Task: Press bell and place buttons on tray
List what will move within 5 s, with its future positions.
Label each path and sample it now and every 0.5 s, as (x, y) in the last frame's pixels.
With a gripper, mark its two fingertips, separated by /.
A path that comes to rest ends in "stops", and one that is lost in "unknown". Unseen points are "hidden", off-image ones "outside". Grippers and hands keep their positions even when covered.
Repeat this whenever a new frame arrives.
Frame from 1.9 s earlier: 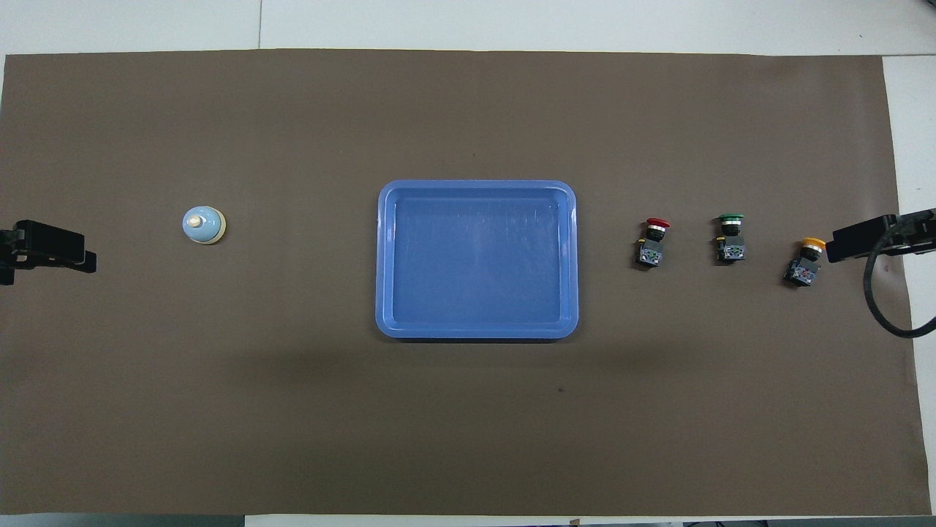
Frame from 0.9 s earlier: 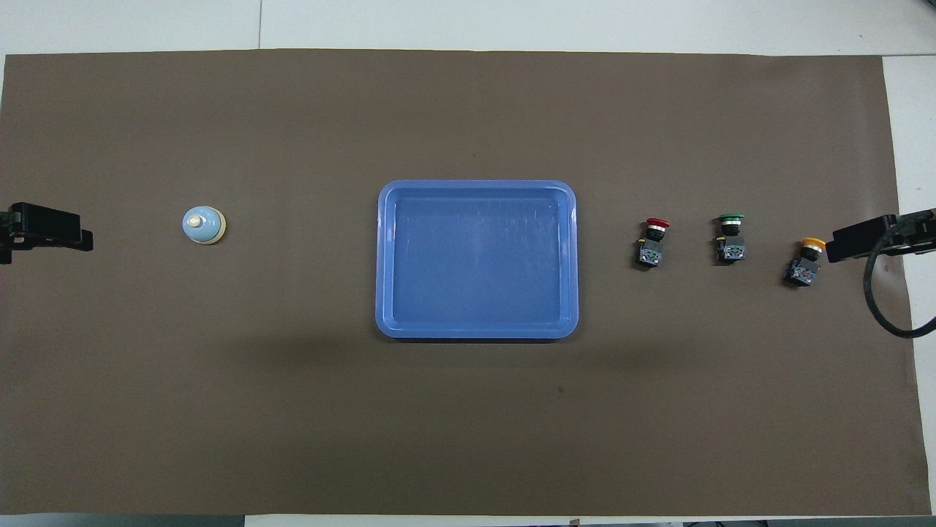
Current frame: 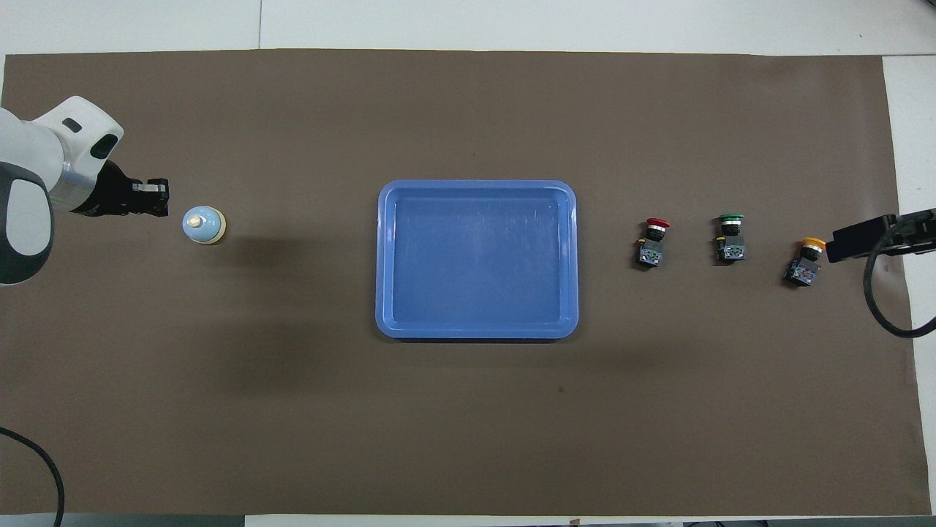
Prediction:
robot's left gripper: (156, 204)/(156, 204) (167, 201)/(167, 201) (178, 202)/(177, 202) (186, 210)/(186, 210) (150, 201)/(150, 201) (71, 230)/(19, 240) (60, 233)/outside (72, 242)/outside (74, 247)/outside stops
robot's right gripper: (916, 243)/(835, 252) (916, 243)/(835, 252) (916, 243)/(835, 252) (916, 243)/(835, 252) (916, 243)/(835, 252) (923, 244)/(841, 251) (929, 246)/(847, 253) (850, 244)/(777, 244) (731, 242)/(671, 235) (683, 248)/(630, 238) (674, 252)/(623, 243)

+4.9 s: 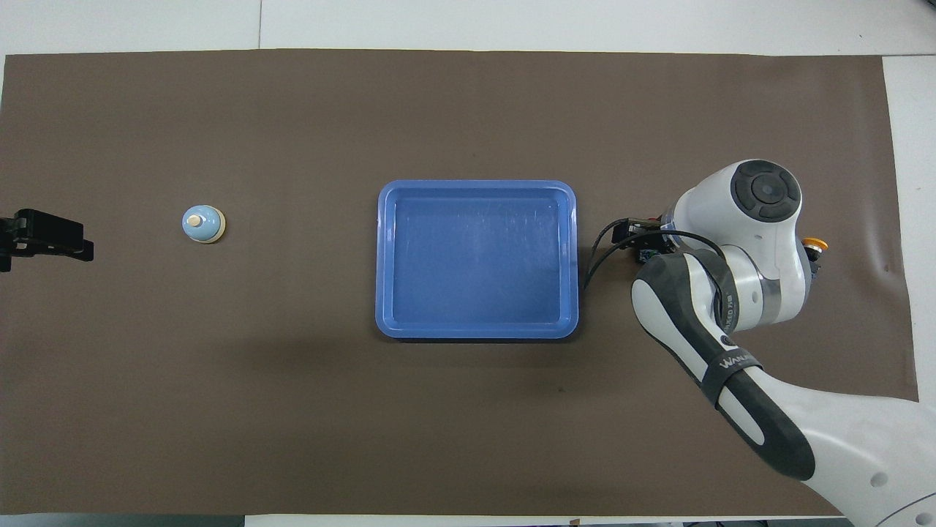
red push button: (652, 243) (652, 243) (649, 229) (627, 222) (558, 234) (534, 239) stops
robot's right gripper: (675, 252)/(624, 242) (665, 251)/(627, 243) (657, 248)/(635, 244) (644, 214)/(620, 211) (558, 238)/(534, 236) (541, 243)/(519, 241) (543, 250)/(515, 248) (595, 236)/(541, 225) (741, 214)/(682, 207) (764, 229)/(710, 222) (753, 238)/(703, 234)

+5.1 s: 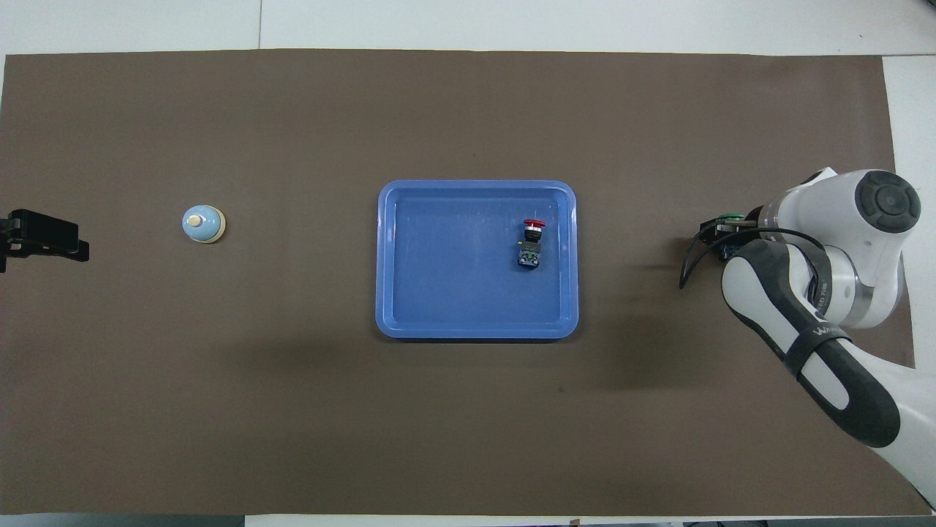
green push button: (730, 239) (730, 239) (680, 220) (586, 224) (513, 239) hidden hidden (477, 255) stops
robot's right gripper: (750, 240)/(706, 236) (737, 239)/(714, 237) (709, 218)/(684, 217) (595, 220)/(569, 217) (502, 242)/(478, 238) (487, 251)/(464, 249) (495, 256)/(456, 251) (539, 234)/(486, 220) (692, 203)/(632, 190) (819, 226)/(757, 212) (846, 267)/(792, 249)

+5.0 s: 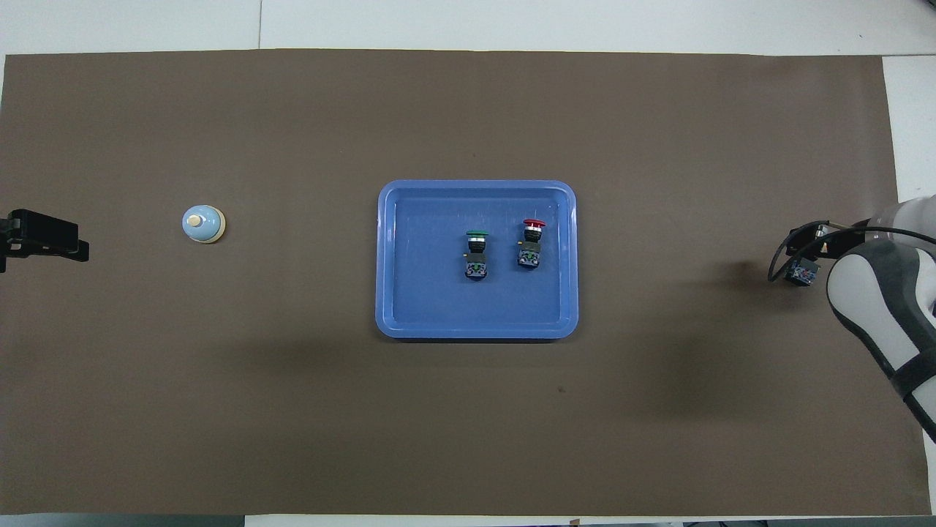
yellow push button: (806, 262) (806, 262) (806, 262) (806, 262) (790, 261) (747, 237) hidden hidden hidden hidden hidden
robot's right gripper: (846, 267)/(792, 249) (842, 278)/(791, 258) (837, 282)/(788, 262) (822, 280)/(789, 265) (798, 276)/(776, 268) (722, 241)/(698, 234) (548, 261)/(523, 255) (456, 279)/(433, 275) (435, 287)/(413, 285) (445, 288)/(418, 285) (470, 281)/(417, 269)

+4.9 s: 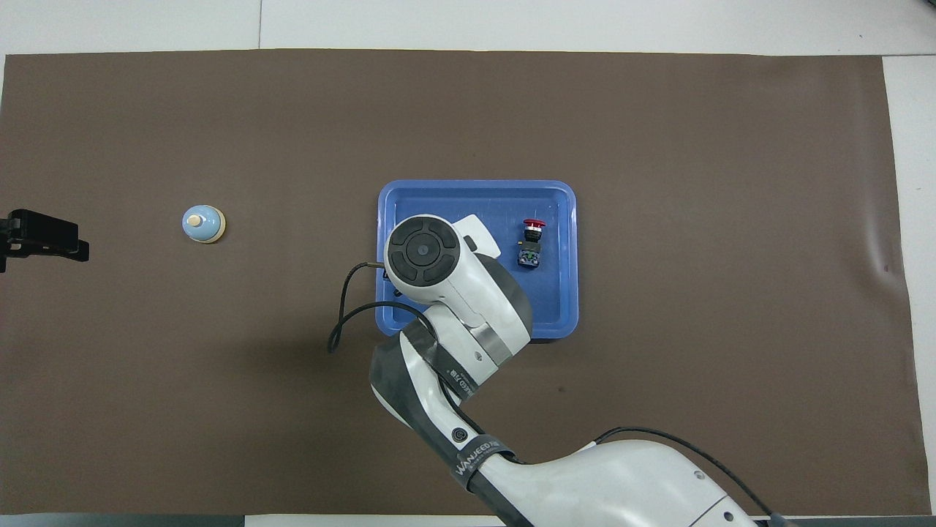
robot's left gripper: (71, 249)/outside (71, 249)/outside (71, 249)/outside (71, 249)/outside (71, 249)/outside (71, 249)/outside (71, 249)/outside (75, 231)/(8, 241) (114, 210)/(112, 211) (157, 219)/(156, 219) (169, 209)/(169, 209)
robot's right gripper: (464, 287)/(412, 276) (576, 229)/(517, 207) (723, 199)/(656, 195) (868, 218)/(795, 221) outside/(852, 264) stops

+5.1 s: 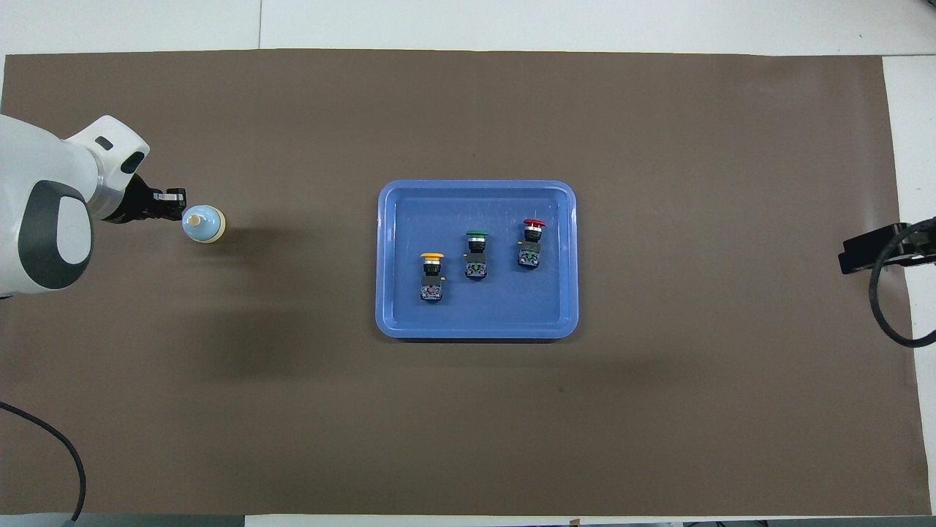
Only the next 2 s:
robot's left gripper: (172, 208)/(171, 208) (179, 209)/(178, 209) (187, 206)/(186, 206) (148, 195)/(147, 195) (82, 214)/(27, 224)

